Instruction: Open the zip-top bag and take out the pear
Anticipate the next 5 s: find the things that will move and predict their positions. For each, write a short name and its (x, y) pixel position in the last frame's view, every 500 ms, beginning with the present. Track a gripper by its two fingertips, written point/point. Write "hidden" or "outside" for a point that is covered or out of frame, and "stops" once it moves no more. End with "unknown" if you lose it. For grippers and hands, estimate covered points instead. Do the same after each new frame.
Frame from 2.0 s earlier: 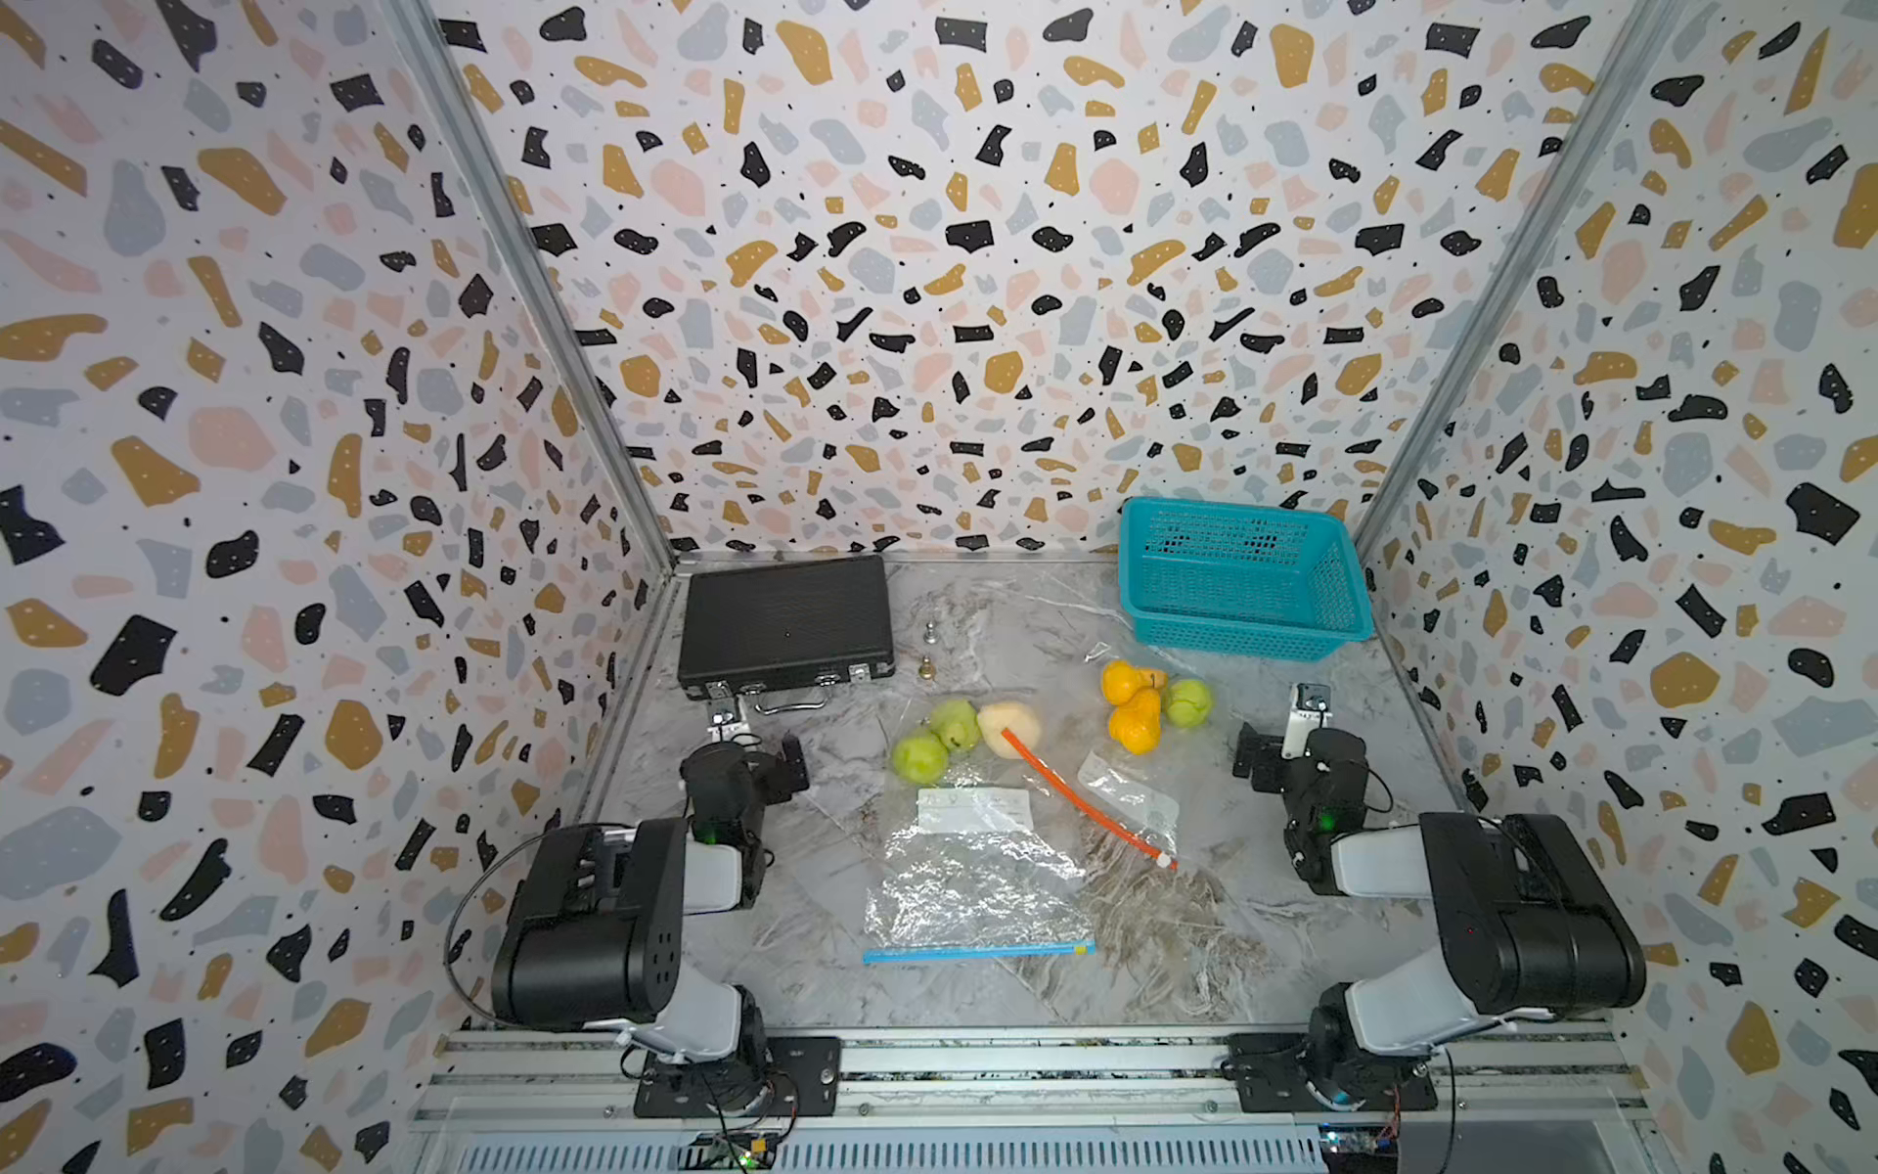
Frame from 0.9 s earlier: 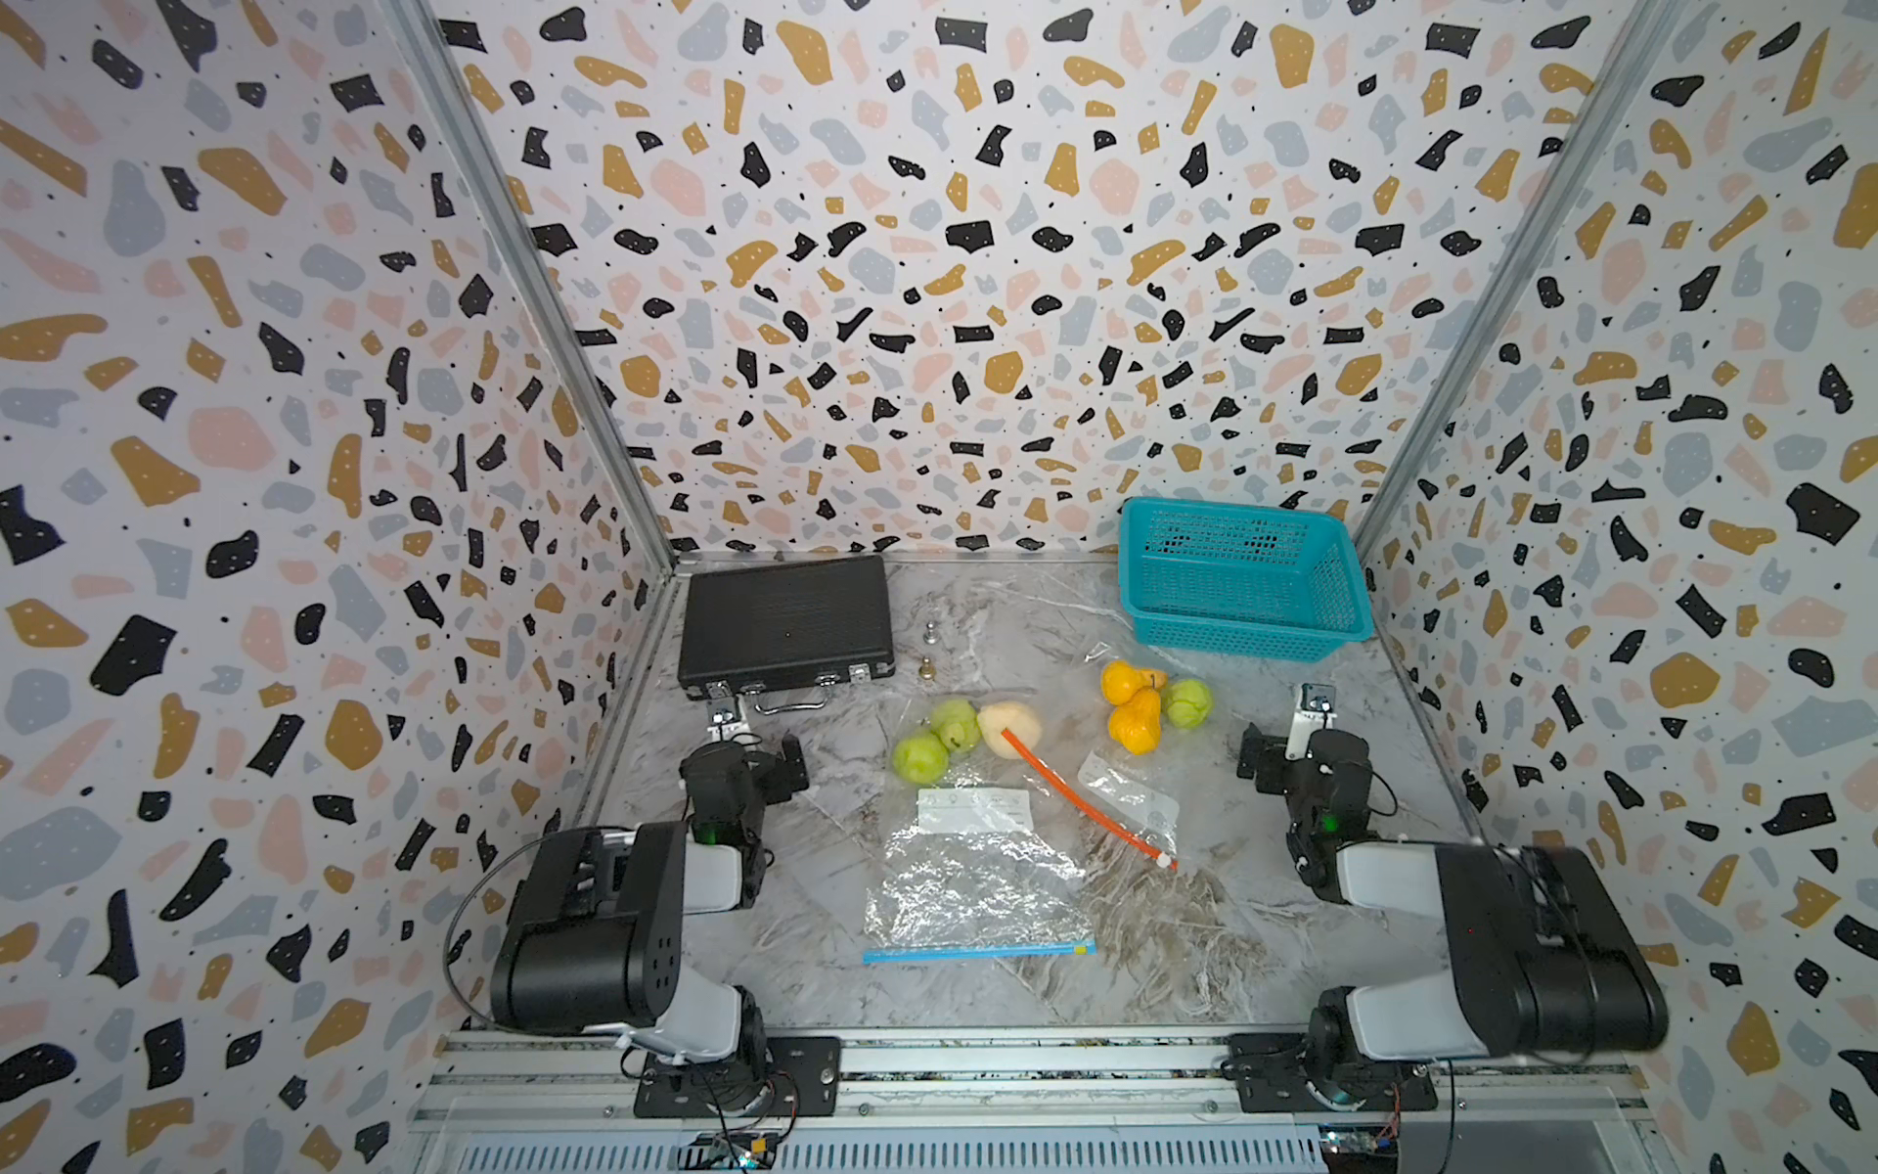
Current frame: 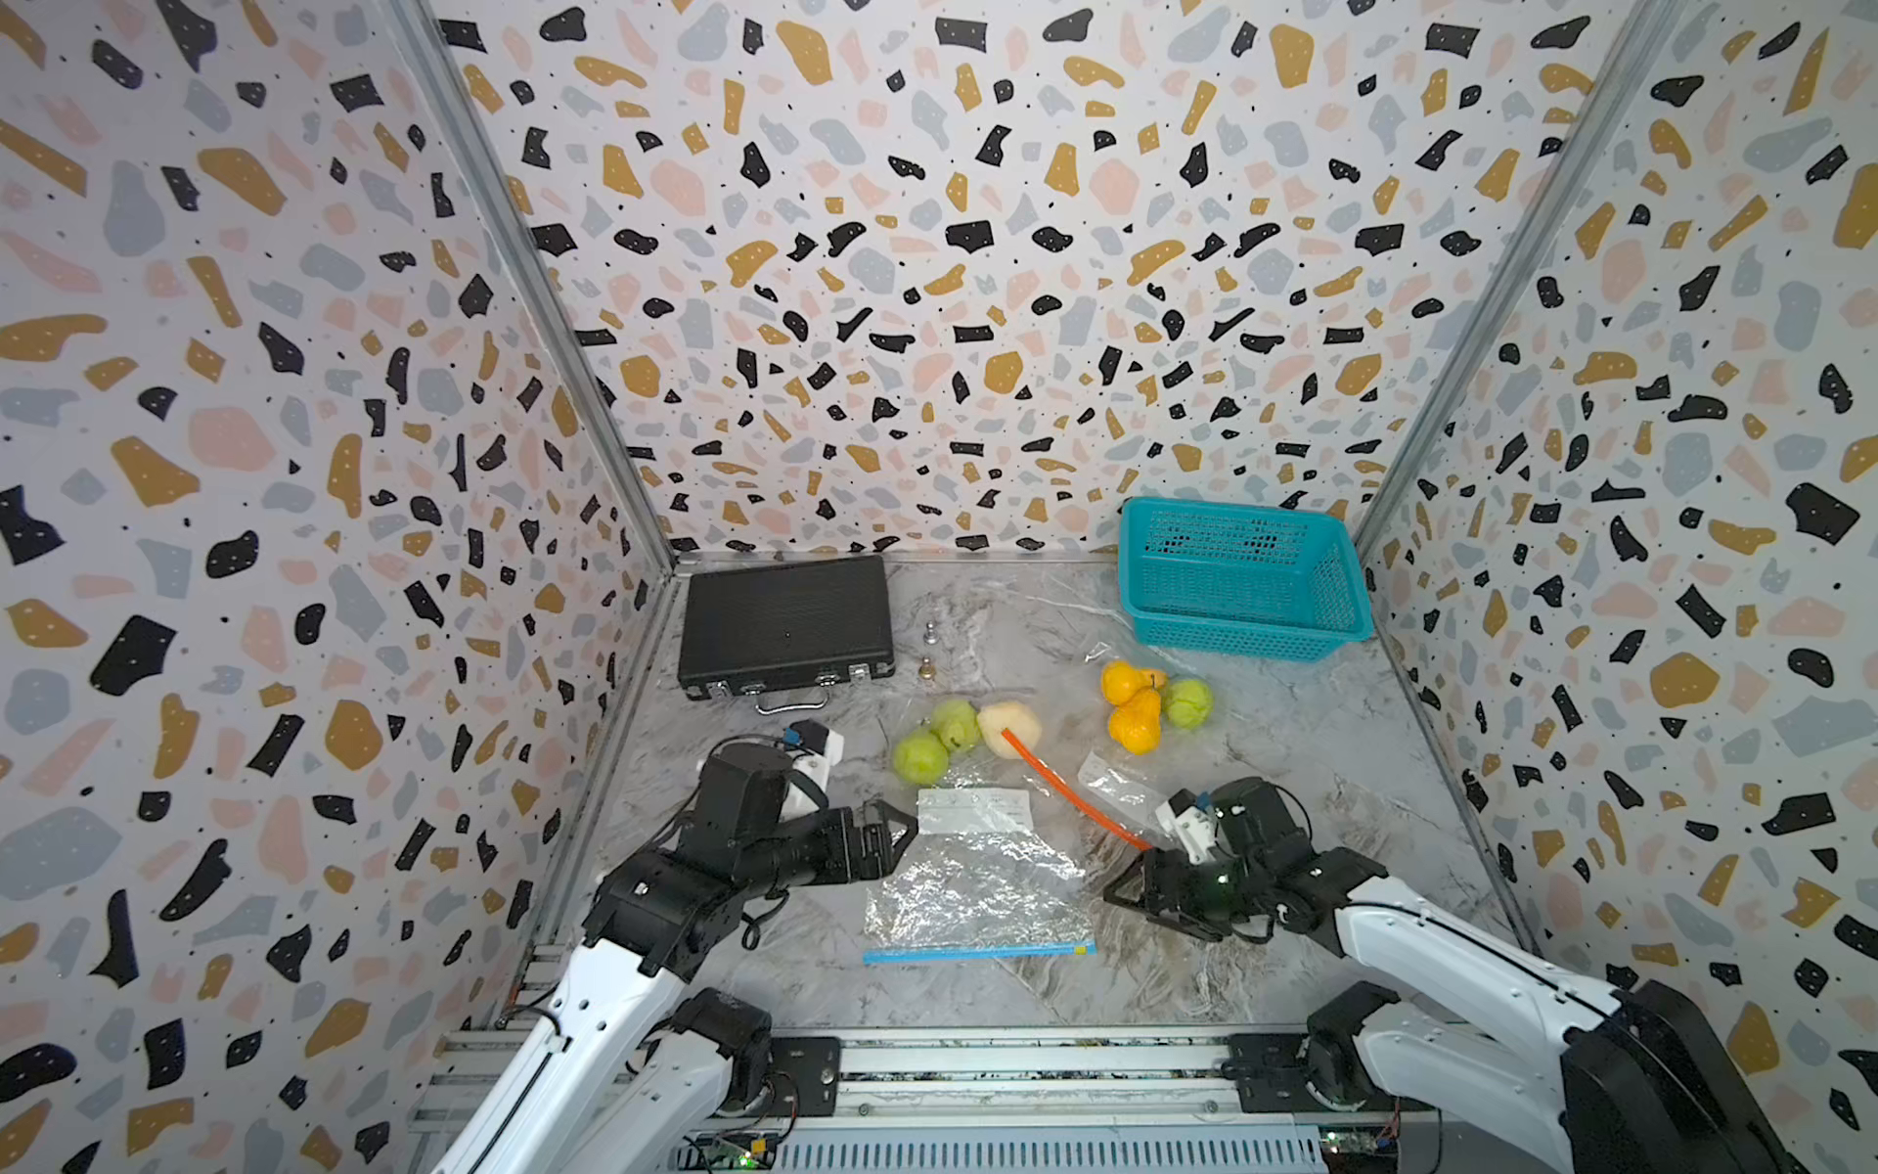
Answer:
clear zip-top bag with blue zipper: (974, 839) (971, 839) (962, 790) (961, 762) (960, 733) (961, 724) (967, 721) (974, 737) (989, 784) stops
round green pear: (919, 757) (919, 757) (921, 743) (921, 727) (921, 711) (922, 708) (924, 710) hidden (959, 769) stops
tapered green pear: (954, 725) (954, 725) (959, 719) (961, 711) (962, 703) (962, 703) (962, 707) hidden (986, 787) stops
pale cream pear: (1009, 728) (1009, 728) (1009, 725) (1008, 718) (1007, 712) (1008, 710) (1011, 711) (1012, 732) (1039, 813) stops
left gripper: (913, 819)/(895, 863) (921, 822)/(907, 866) (945, 772)/(907, 848) (981, 775)/(956, 828) (1017, 777)/(1005, 808) (1027, 734)/(1028, 765) (1028, 726)/(1031, 751) (1026, 730)/(1027, 749) (989, 740)/(983, 751) (1018, 745)/(1010, 754) (1026, 749)/(1018, 759)
right gripper: (1115, 878)/(1106, 898) (1059, 895)/(1053, 910) (1036, 810)/(1036, 819) (1036, 766)/(1037, 775) (1036, 722)/(1038, 731) (1041, 713)/(1044, 721) (1051, 708)/(1058, 722) (1067, 695)/(1089, 728) (1133, 675)/(1150, 699) (1103, 746)/(1094, 779) (1080, 741)/(1070, 762)

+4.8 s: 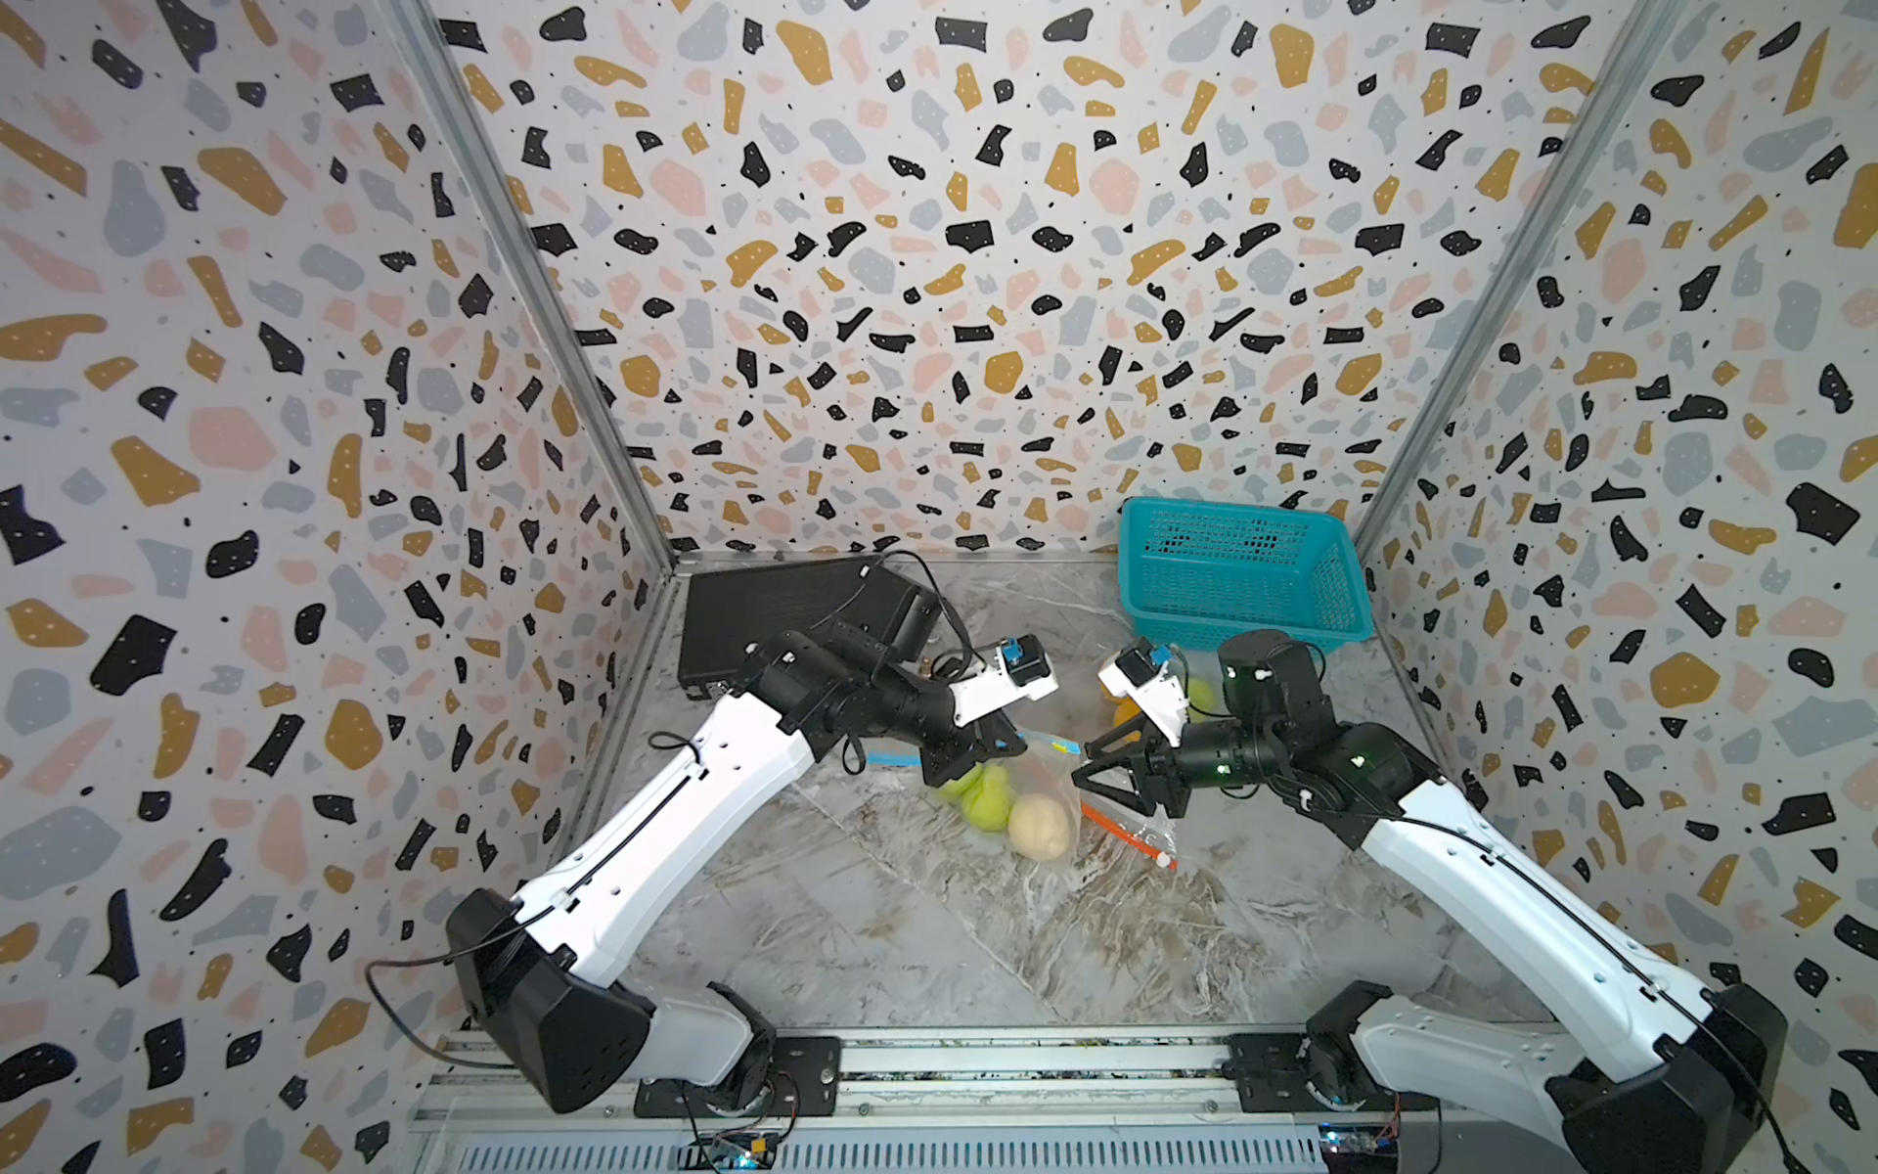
left gripper: (1024, 745)/(1015, 754) (1029, 755)/(1023, 767) (1011, 757)/(961, 792) (997, 706)/(954, 744) (1000, 696)/(967, 730) (1006, 700)/(979, 729) (1012, 704)/(992, 728) (1019, 715)/(1001, 733) (1026, 726)/(1011, 739) (1040, 706)/(1034, 730) (1056, 678)/(1060, 718)
right gripper: (1086, 748)/(1074, 775) (1071, 729)/(1064, 743) (1061, 727)/(1060, 737) (1057, 728)/(1057, 737) (1066, 721)/(1063, 736) (1079, 713)/(1071, 735) (1092, 704)/(1080, 734) (1085, 700)/(1078, 722) stops

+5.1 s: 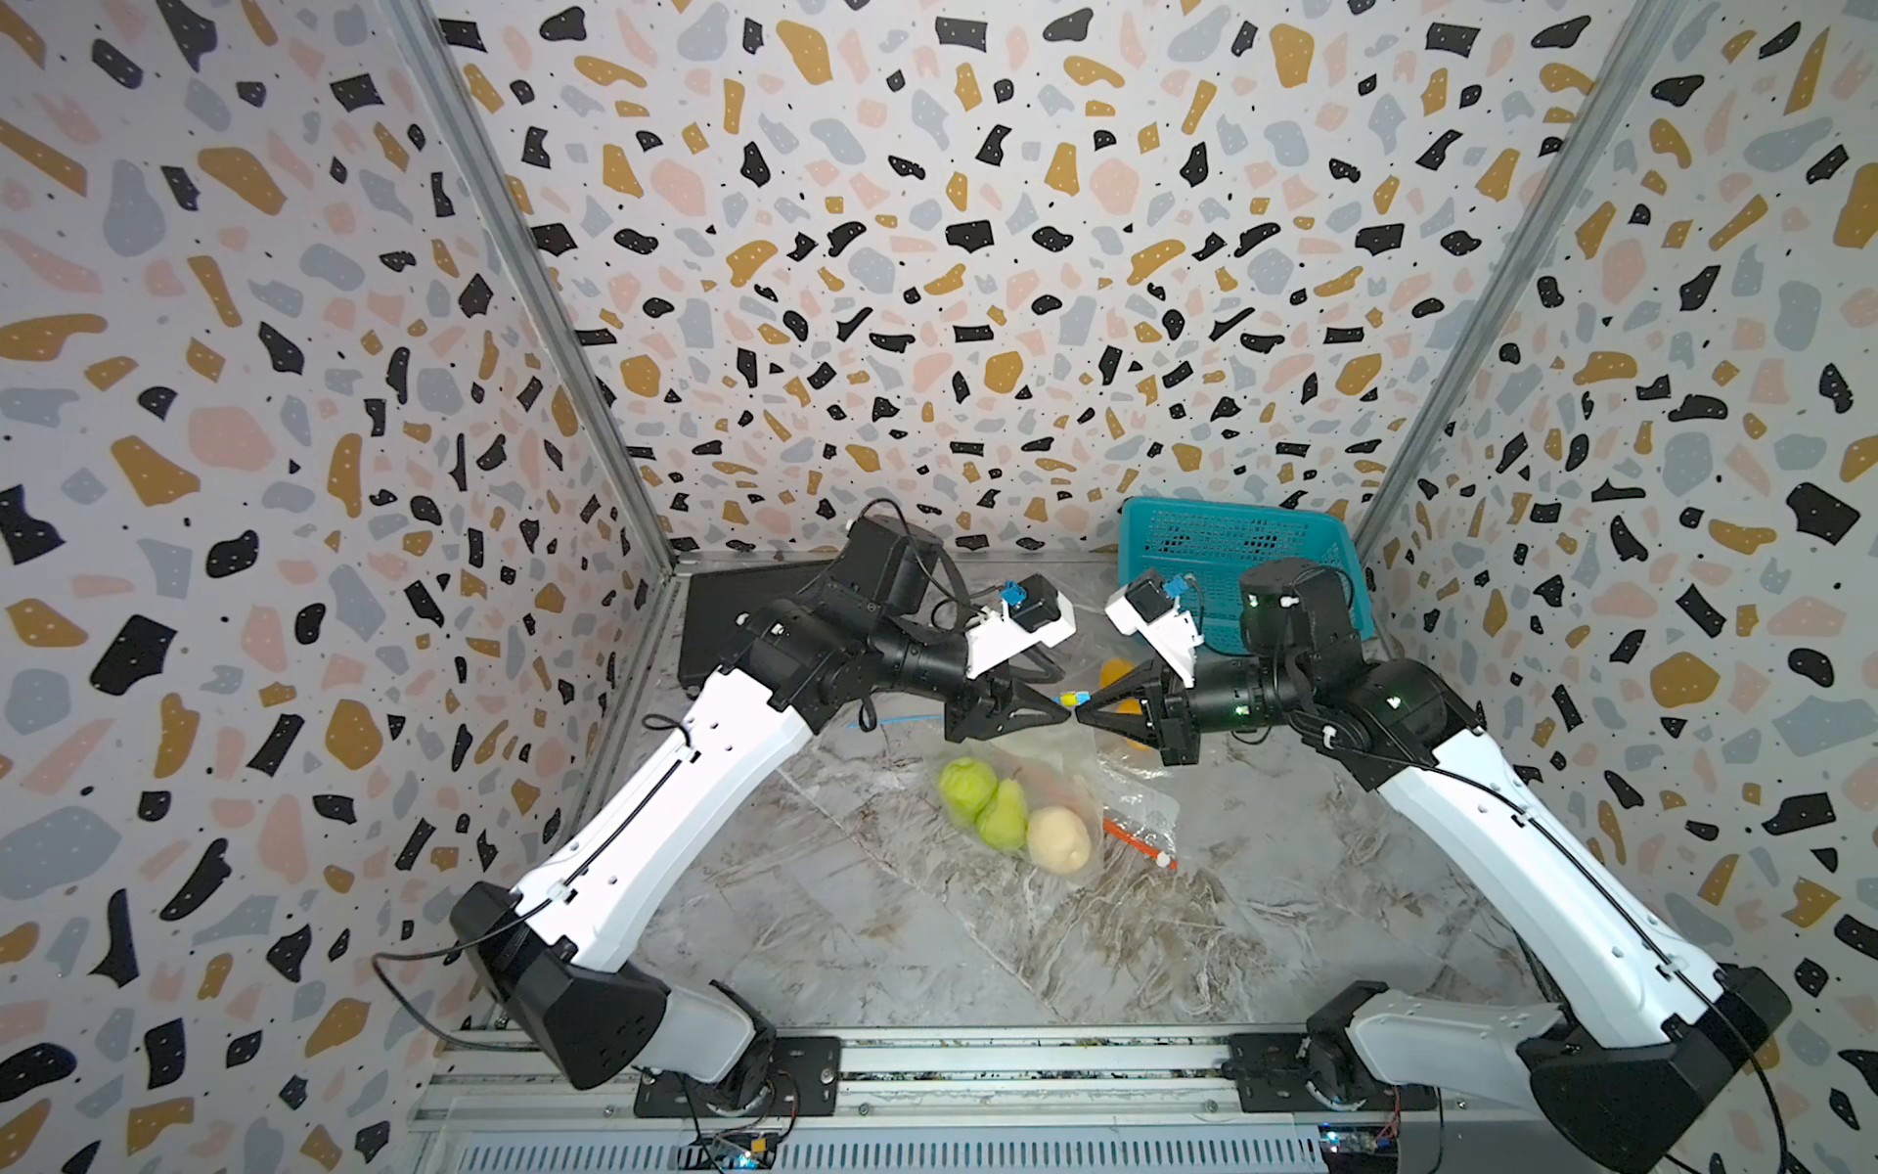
clear zip-top bag with blue zipper: (1006, 775) (1006, 775) (1006, 775) (1006, 775) (1006, 775) (1011, 770) (1027, 759) (1043, 749) (1045, 743) (1035, 738) (1029, 719)
pale cream pear: (1056, 839) (1056, 839) (1056, 839) (1056, 839) (1056, 839) (1061, 835) (1067, 822) (1073, 813) (1077, 813) (1077, 813) (1068, 799)
left gripper: (1059, 672)/(1065, 716) (1065, 681)/(1068, 710) (1074, 690)/(1074, 704) (1074, 692)/(1074, 702) (1072, 693)/(1072, 701) (1057, 693)/(1057, 701) (1025, 694)/(1023, 703) (981, 697)/(978, 706) (941, 695)/(938, 704) (940, 684)/(937, 693) (964, 642)/(961, 650)
right gripper: (1077, 701)/(1077, 713) (1077, 701)/(1077, 713) (1077, 701)/(1077, 713) (1077, 701)/(1077, 713) (1079, 699)/(1079, 709) (1087, 689)/(1089, 698) (1117, 662)/(1120, 670) (1147, 642)/(1149, 650) (1151, 643)/(1151, 652) (1126, 660)/(1127, 669) (1098, 650)/(1100, 659)

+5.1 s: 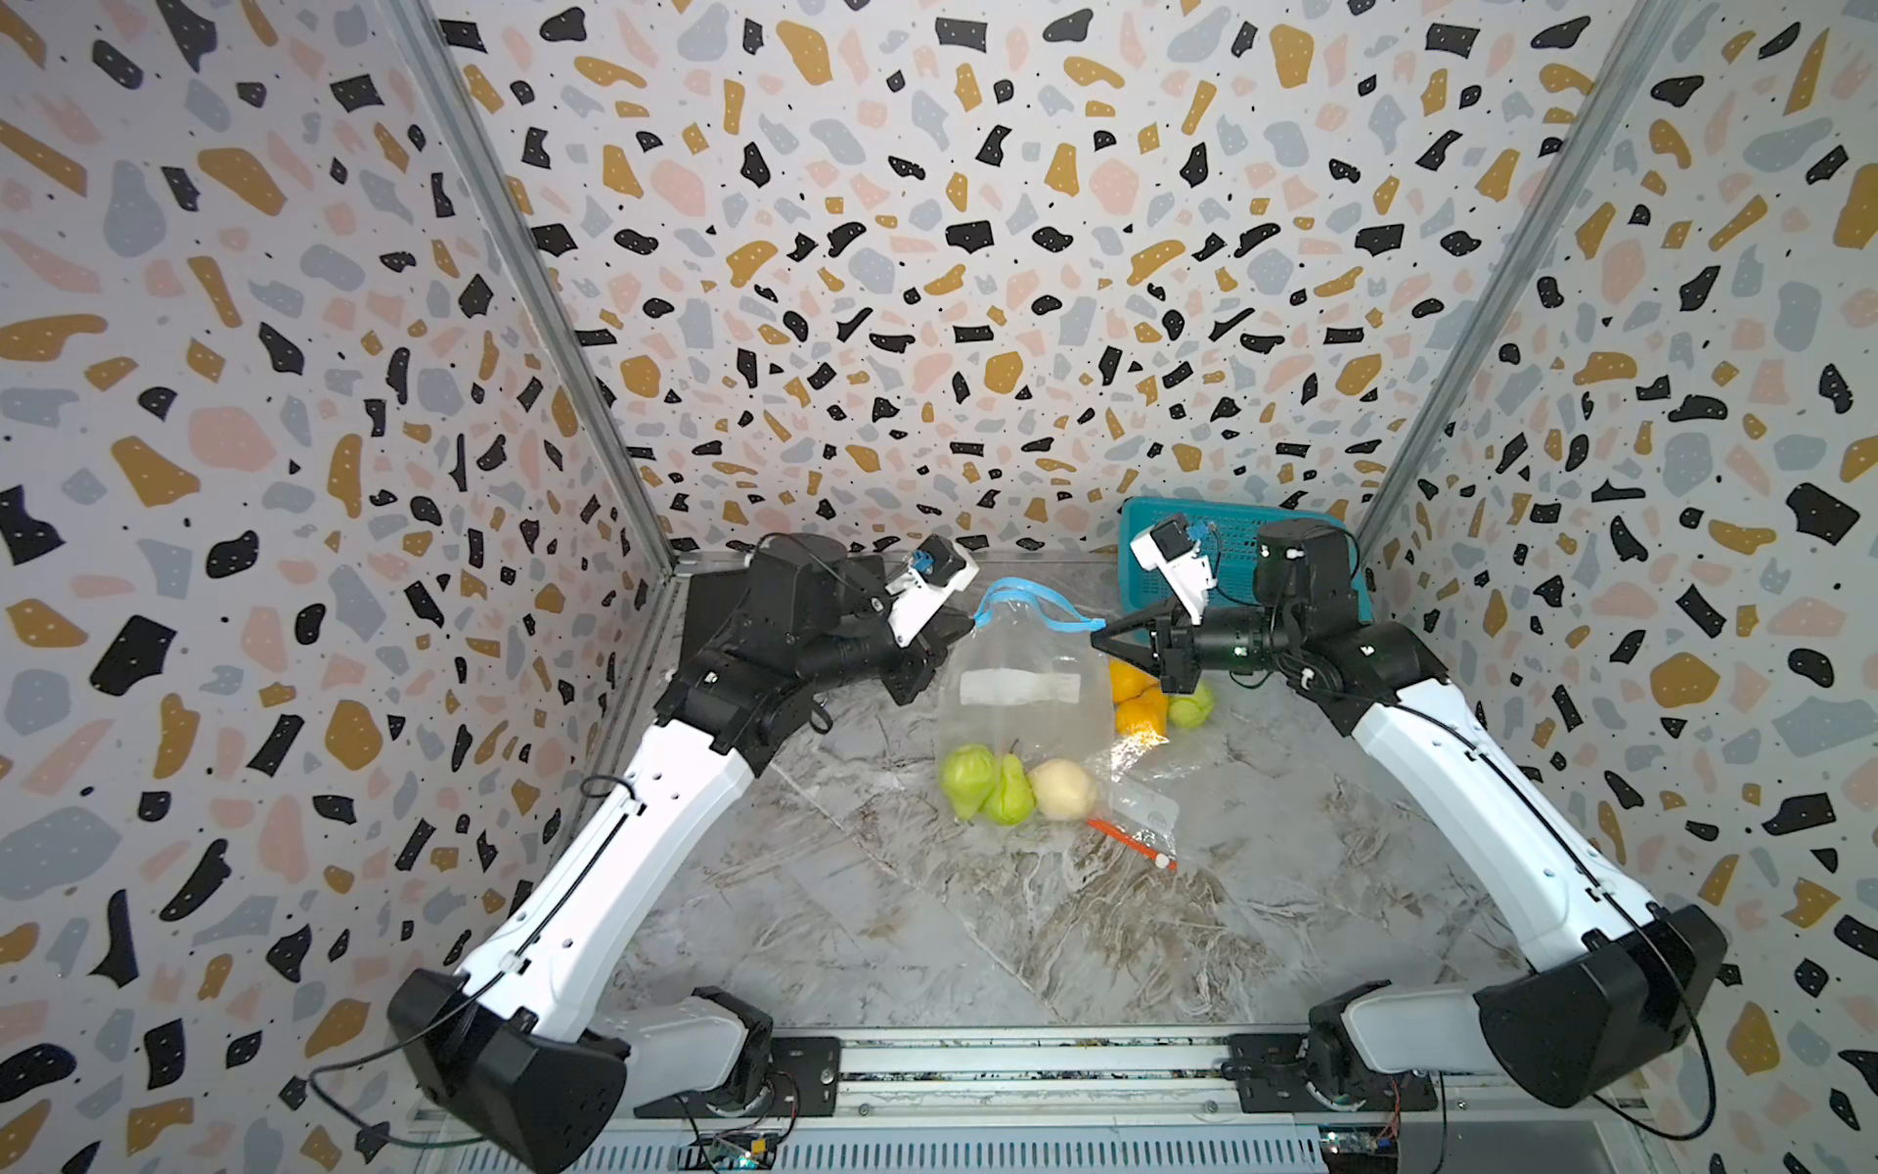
clear zip-top bag with blue zipper: (1027, 707) (1011, 700) (996, 692) (992, 690) (992, 690) (994, 697) (992, 724) (988, 728) (981, 727) (976, 725) (972, 744)
round green pear: (968, 775) (973, 708) (970, 681) (968, 678) (968, 678) (966, 678) (973, 691) (959, 688) (949, 693) (946, 706) (957, 715)
tapered green pear: (1009, 792) (1014, 730) (1007, 707) (1004, 704) (1004, 704) (998, 707) (1008, 712) (1001, 717) (998, 719) hidden (995, 737)
pale cream pear: (1062, 790) (1062, 741) (1051, 726) (1048, 725) (1048, 725) (1048, 725) (1048, 730) hidden hidden hidden hidden
left gripper: (971, 619)/(968, 628) (953, 638)/(952, 647) (933, 686)/(920, 714) (949, 703)/(932, 739) (982, 692)/(962, 727) (973, 700)/(968, 715) (961, 722)/(958, 731) (959, 725)/(957, 734) (960, 726)/(957, 735) (962, 727)/(959, 736) (943, 777)/(938, 788)
right gripper: (1092, 631)/(1094, 640) (1064, 731)/(1064, 739) (1056, 749)/(1056, 757) (1056, 745)/(1056, 754) (1056, 745)/(1056, 754) (1064, 745)/(1056, 762) (1063, 715)/(1039, 750) (1028, 746)/(1004, 782) (1000, 753)/(988, 780) (985, 739)/(987, 758) (995, 729)/(1005, 754)

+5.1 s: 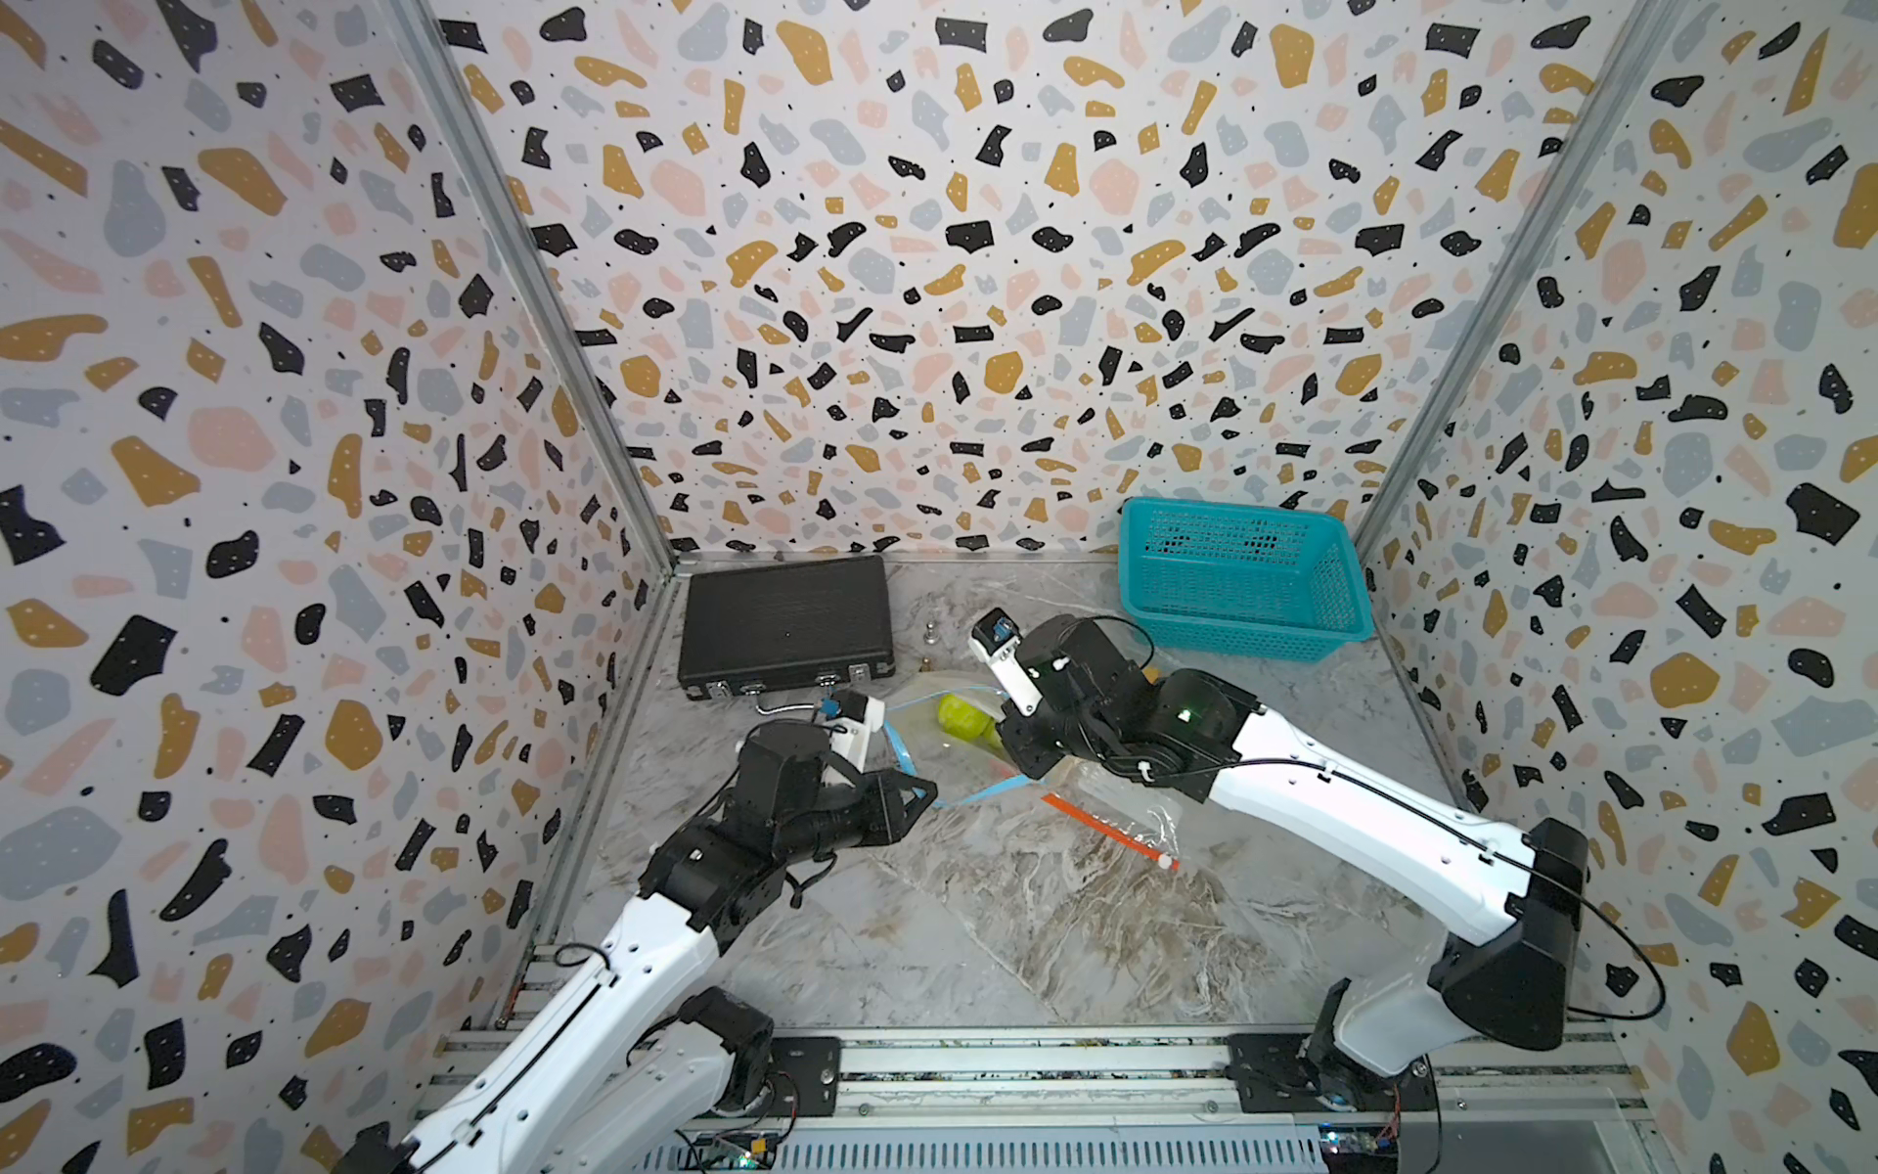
clear zip-top bag with blue zipper: (971, 748) (959, 766) (957, 775) (957, 778) (965, 792) (968, 809) (967, 822) (971, 836) (966, 847) (961, 856) (958, 860)
round green pear: (959, 716) (959, 731) (959, 734) (959, 740) (971, 757) (968, 787) hidden hidden hidden (950, 787) (956, 787)
tapered green pear: (995, 737) hidden hidden hidden hidden hidden (1013, 757) (1006, 770) (1002, 774) stops
left gripper: (939, 787)/(933, 798) (910, 851)/(901, 866) (895, 801)/(892, 819) (948, 775)/(945, 787) (968, 757)/(965, 769) (942, 779)/(936, 793) (923, 824)/(917, 837) (935, 847)/(929, 864) (911, 851)/(910, 871) (891, 851)/(898, 876) (881, 851)/(891, 881)
right gripper: (998, 728)/(1009, 754) (998, 754)/(1006, 775) (989, 769)/(998, 790) (992, 772)/(1001, 792) (995, 772)/(1004, 798) (972, 802)/(983, 839) (951, 825)/(957, 866) (936, 849)/(946, 892) (943, 830)/(967, 882) (964, 788)/(993, 838) (961, 763)/(967, 799)

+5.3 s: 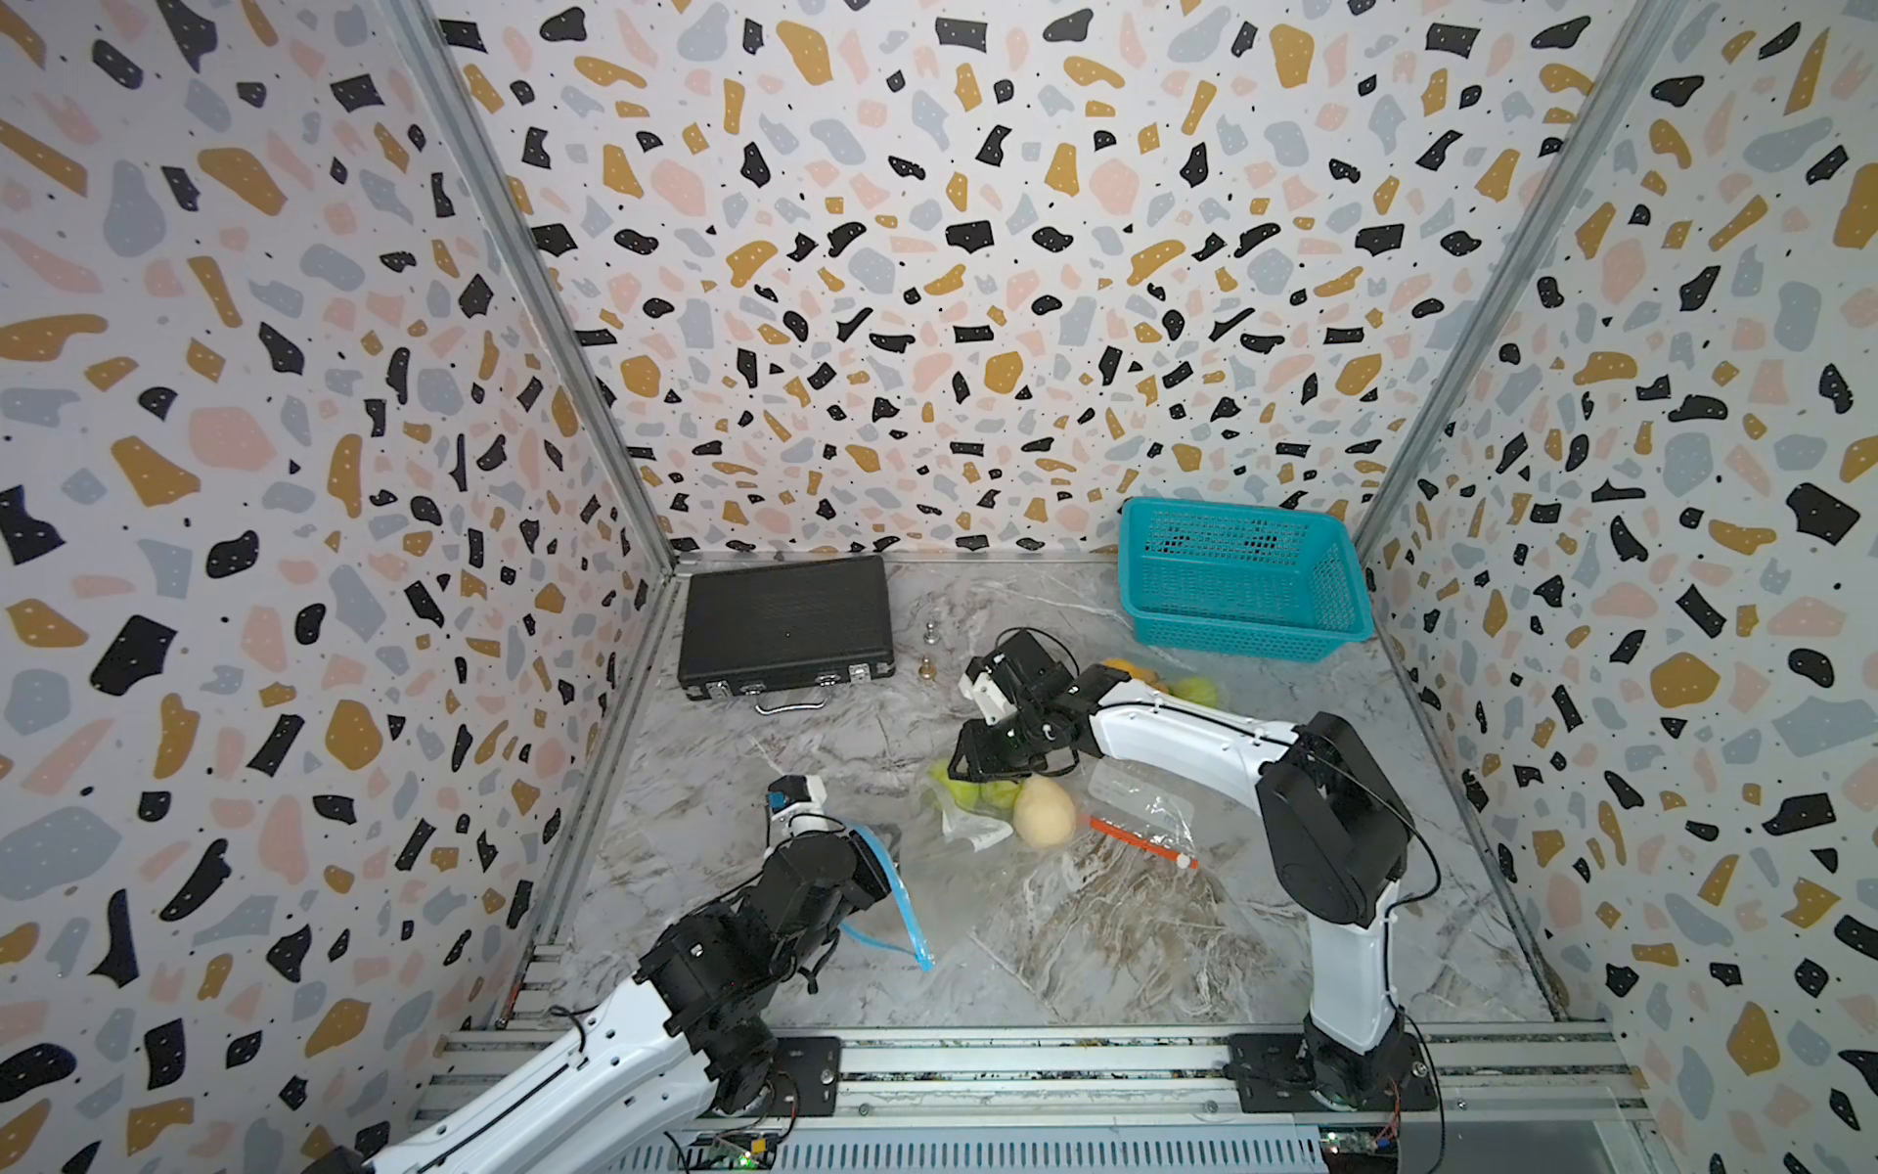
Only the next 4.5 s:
round green pear: (959, 787) (950, 787) (944, 788) (941, 801) (937, 826) (938, 834) (939, 834) (932, 842) (930, 854) (939, 866)
left gripper: (874, 851)/(886, 883) (867, 853)/(881, 889) (863, 855)/(876, 893) (859, 859)/(873, 899) (855, 867)/(873, 908) (860, 873)/(878, 916) (863, 875)/(882, 919) (863, 880)/(883, 922) (867, 885)/(887, 925) (886, 889)/(904, 927)
right gripper: (959, 748)/(951, 775) (952, 750)/(943, 777) (945, 748)/(935, 773) (940, 751)/(929, 774) (933, 768)/(924, 791) (951, 745)/(941, 769) (971, 756)/(961, 780) (958, 785)/(948, 807) (948, 795)/(936, 815) (948, 804)/(936, 825)

